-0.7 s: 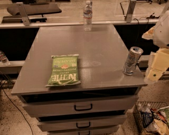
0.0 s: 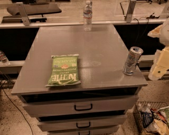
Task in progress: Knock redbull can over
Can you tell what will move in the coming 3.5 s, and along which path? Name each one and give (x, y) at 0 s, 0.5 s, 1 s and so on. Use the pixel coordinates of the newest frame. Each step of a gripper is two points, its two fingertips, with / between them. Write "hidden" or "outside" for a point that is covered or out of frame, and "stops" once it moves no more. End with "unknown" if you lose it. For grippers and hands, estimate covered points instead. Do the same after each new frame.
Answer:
silver and blue Red Bull can: (133, 61) (133, 61) (133, 61) (133, 61) (126, 58) (113, 55) (113, 52) (110, 53)
robot gripper: (148, 34)/(152, 78) (147, 39)/(148, 77) (145, 44)/(144, 76) (138, 47)/(138, 76) (121, 45)/(123, 72) (102, 37)/(105, 65) (98, 32)/(101, 60) (115, 26)/(116, 55)

